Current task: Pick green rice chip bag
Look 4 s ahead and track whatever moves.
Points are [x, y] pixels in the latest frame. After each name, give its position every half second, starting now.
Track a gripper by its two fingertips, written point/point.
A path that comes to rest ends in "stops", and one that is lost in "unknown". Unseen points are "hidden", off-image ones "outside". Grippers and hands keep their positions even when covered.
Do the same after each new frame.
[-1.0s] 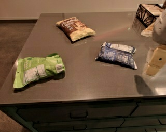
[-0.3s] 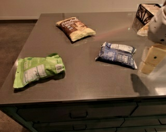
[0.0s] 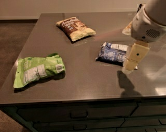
green rice chip bag: [39, 70] [39, 70] [39, 70] [39, 70] [39, 70] [37, 71] [36, 71] [37, 67] [39, 62]
robot gripper: [127, 72]/[123, 32] [101, 69]/[101, 30] [78, 70]/[80, 32] [63, 78]/[66, 41] [52, 86]/[56, 48] [50, 82]/[53, 58] [48, 78]/[50, 67] [50, 72]/[52, 64] [52, 65]/[54, 60]

